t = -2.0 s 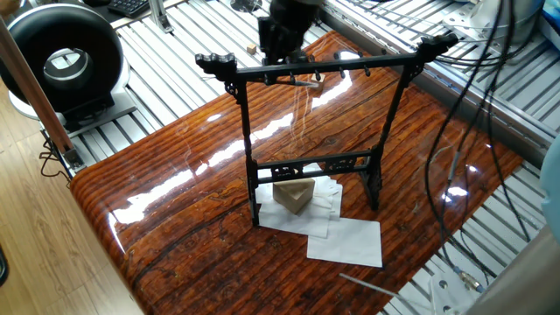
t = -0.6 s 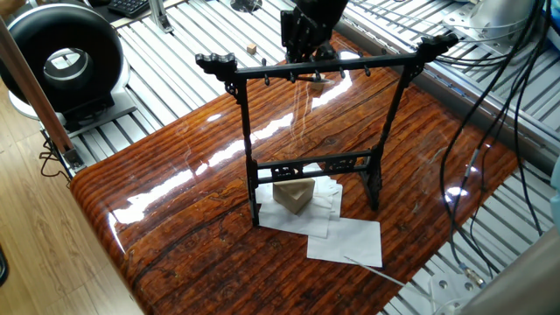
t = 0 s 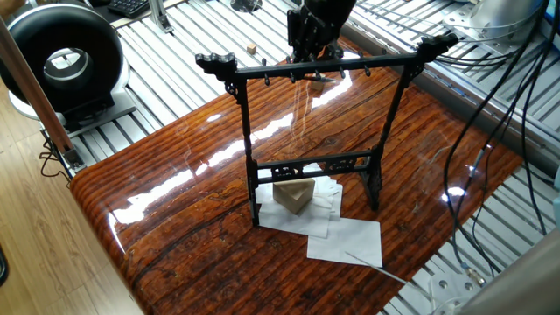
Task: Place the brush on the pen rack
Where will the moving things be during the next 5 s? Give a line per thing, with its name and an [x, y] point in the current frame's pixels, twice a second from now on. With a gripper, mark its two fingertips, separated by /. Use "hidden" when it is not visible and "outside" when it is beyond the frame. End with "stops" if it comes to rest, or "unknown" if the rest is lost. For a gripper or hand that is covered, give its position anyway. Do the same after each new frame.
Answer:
calligraphy brush: [304, 74] [309, 73] [310, 72] [311, 71] [312, 73] [309, 76] [306, 77] [302, 80] [300, 86] stops
gripper: [296, 78]/[295, 77] [299, 75]/[299, 75] [304, 73]/[304, 73] [311, 73]/[310, 73] [315, 75]/[315, 75] [311, 78]/[310, 78] [305, 80]/[305, 79] [300, 83]/[300, 83] [300, 86]/[299, 86] [302, 91]/[301, 90] [302, 90]/[301, 90]

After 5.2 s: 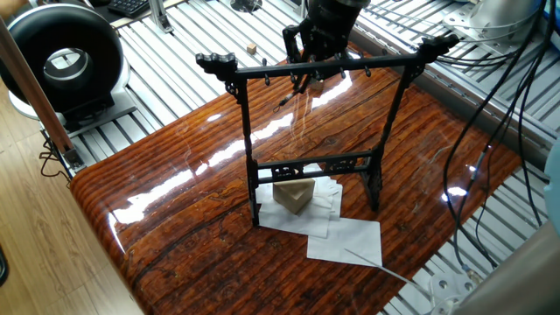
calligraphy brush: [299, 90] [299, 92] [300, 95] [302, 100] [305, 101] [305, 102] [303, 103] [303, 104] [305, 104] [303, 103] [300, 101]
gripper: [301, 91]/[300, 90] [295, 98]/[294, 98] [295, 104]/[294, 104] [296, 107]/[296, 107] [300, 107]/[299, 107] [301, 107]/[301, 107] [299, 108]/[298, 108] [299, 109]/[298, 109] [301, 109]/[301, 108] [301, 105]/[300, 105] [299, 103]/[299, 103]

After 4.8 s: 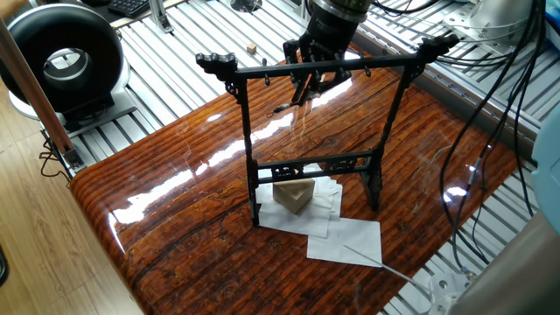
calligraphy brush: [300, 101] [301, 101] [303, 100] [305, 98] [304, 93] [304, 89] [304, 85] [303, 80] [299, 74] [297, 70] [295, 68]
gripper: [300, 103]/[299, 103] [299, 102]/[298, 102] [301, 101]/[300, 100] [302, 100]/[302, 100] [304, 94]/[303, 94] [305, 88]/[305, 88] [304, 85]/[304, 84] [302, 80]/[302, 80] [298, 78]/[297, 78] [294, 76]/[294, 76] [293, 73]/[293, 73]

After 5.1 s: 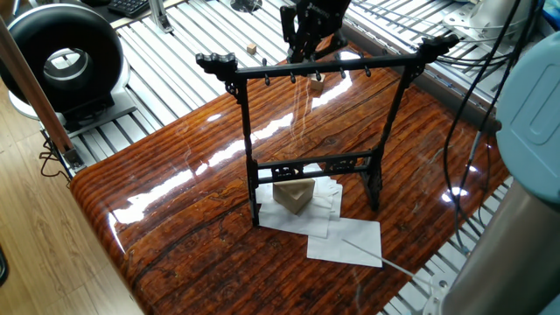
gripper: [293, 73]/[293, 73] [295, 70]/[295, 70] [298, 67]/[298, 67] [300, 65]/[299, 65] [302, 64]/[302, 64] [304, 62]/[304, 62] stops

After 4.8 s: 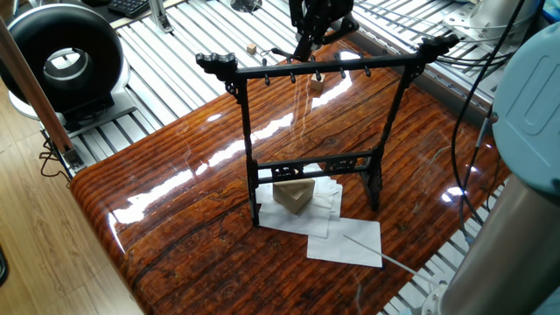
gripper: [301, 60]/[301, 60] [297, 58]/[297, 58] [293, 60]/[292, 59] stops

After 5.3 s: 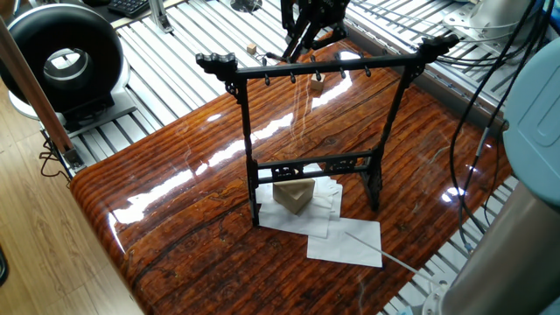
gripper: [290, 62]/[289, 62] [288, 61]/[288, 60] [290, 59]/[290, 59] [288, 58]/[288, 57] [286, 56]/[286, 56] [292, 62]/[292, 62] [297, 66]/[296, 66] stops

